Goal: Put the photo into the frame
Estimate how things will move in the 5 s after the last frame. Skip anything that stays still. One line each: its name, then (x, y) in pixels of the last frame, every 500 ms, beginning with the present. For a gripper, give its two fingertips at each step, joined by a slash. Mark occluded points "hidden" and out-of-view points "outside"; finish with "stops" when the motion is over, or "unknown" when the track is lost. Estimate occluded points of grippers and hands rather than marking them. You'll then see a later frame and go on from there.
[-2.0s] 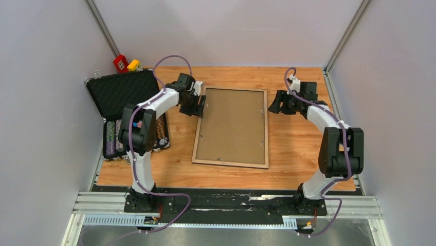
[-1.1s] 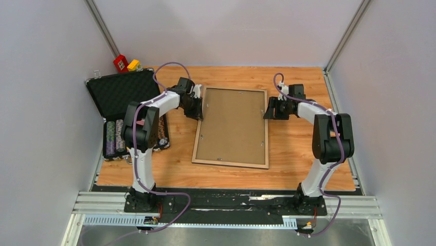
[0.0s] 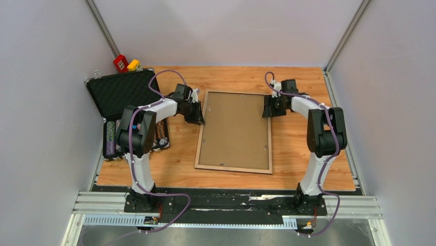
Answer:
robot's right gripper: (264, 116)/(272, 116) (266, 115)/(272, 115) (267, 115)/(271, 115) (267, 114)/(270, 113) (265, 113)/(271, 111) (266, 112)/(270, 111) (265, 112)/(271, 111) (265, 119)/(274, 117) (264, 138)/(275, 135) (263, 144)/(272, 141) (265, 145)/(273, 142)

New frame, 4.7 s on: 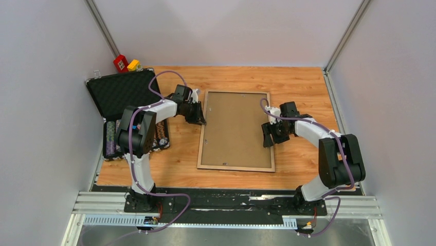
wooden picture frame: (236, 129) (236, 129) (236, 129) (236, 129) (236, 129) (236, 129) (236, 129) (236, 129) (243, 132) (248, 134) (249, 135)
robot's left gripper: (203, 124)/(206, 124) (203, 124)/(206, 123) (203, 124)/(206, 123) (203, 124)/(206, 123) (203, 124)/(205, 123) (203, 124)/(205, 123) (203, 124)/(205, 123) (203, 124)/(205, 123) (202, 124)/(211, 123) (207, 116)/(220, 116) (207, 113)/(220, 114)
robot's right gripper: (264, 146)/(273, 142) (266, 145)/(272, 142) (267, 145)/(272, 143) (268, 144)/(272, 142) (268, 145)/(273, 141) (269, 134)/(277, 131) (267, 126)/(276, 126) (268, 125)/(272, 125) (272, 124)/(275, 124) (280, 128)/(282, 129) (281, 129)/(284, 129)

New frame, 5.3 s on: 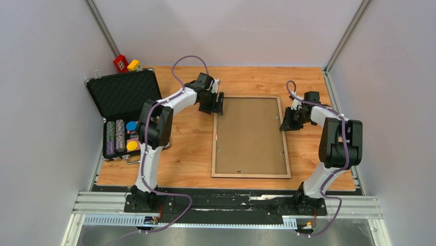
robot's left gripper: (211, 113)/(223, 114) (213, 114)/(224, 115) (214, 113)/(222, 115) (215, 113)/(223, 114) (215, 113)/(221, 115) (215, 114)/(220, 115) (216, 114)/(220, 115) (212, 114)/(225, 118) (207, 124)/(220, 131) (209, 137)/(220, 146) (209, 138)/(221, 146)

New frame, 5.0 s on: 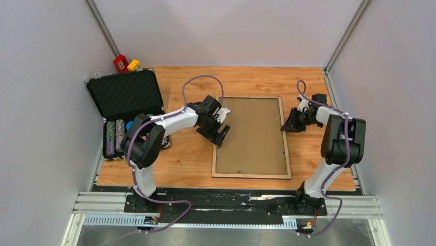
wooden picture frame: (249, 135) (253, 127) (253, 124) (253, 124) (253, 124) (253, 124) (253, 124) (253, 125) (253, 126) stops
robot's left gripper: (208, 138)/(221, 146) (211, 134)/(224, 142) (213, 126)/(225, 133) (212, 125)/(222, 129) (215, 126)/(221, 129) (216, 126)/(220, 128) (216, 126)/(219, 128) (209, 123)/(222, 130) (203, 111)/(218, 116) (212, 112)/(225, 116) (217, 118)/(225, 120)

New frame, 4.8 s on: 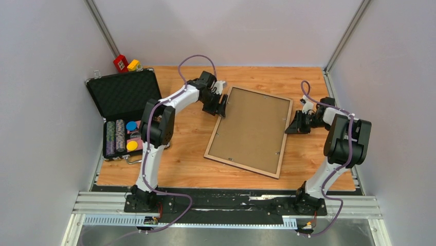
wooden picture frame: (252, 128) (253, 129) (254, 130) (253, 128) (251, 126) (251, 125) (250, 124) (242, 131) (248, 135) (250, 138) (248, 141)
robot's left gripper: (216, 115)/(225, 117) (219, 123)/(224, 124) (220, 127)/(223, 128) (218, 136)/(227, 140) (209, 130)/(220, 136) (195, 119)/(208, 125) (194, 119)/(207, 125) (185, 111)/(200, 118) (189, 110)/(203, 116) (197, 117)/(209, 122) (202, 121)/(213, 127)
robot's right gripper: (285, 132)/(287, 133) (283, 134)/(288, 136) (286, 131)/(288, 132) (283, 123)/(286, 123) (281, 118)/(283, 118) (278, 113)/(283, 112) (277, 110)/(278, 110) (261, 109)/(261, 108) (255, 110)/(255, 109) (253, 111)/(253, 109) (249, 113)/(249, 111)

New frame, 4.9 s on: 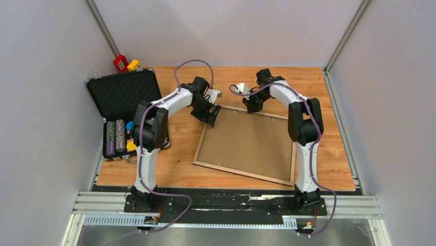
wooden picture frame: (248, 141) (248, 142) (247, 142) (247, 142) (247, 142) (247, 143) (246, 143) (244, 143) (242, 143) (241, 142) (238, 141)
robot's left gripper: (202, 121)/(213, 127) (203, 121)/(212, 127) (201, 124)/(210, 130) (203, 125)/(209, 129) (203, 125)/(207, 128) (201, 122)/(210, 128) (201, 121)/(209, 127) (202, 122)/(210, 127) (201, 119)/(206, 121) (201, 119)/(204, 119) (196, 116)/(198, 116)
robot's right gripper: (249, 113)/(249, 111) (248, 113)/(248, 112) (248, 113)/(248, 112) (248, 113)/(248, 112) (248, 114)/(248, 112) (248, 114)/(248, 112) (248, 114)/(248, 112) (248, 114)/(248, 112) (245, 114)/(245, 113) (245, 115)/(249, 110) (261, 109)/(270, 104)

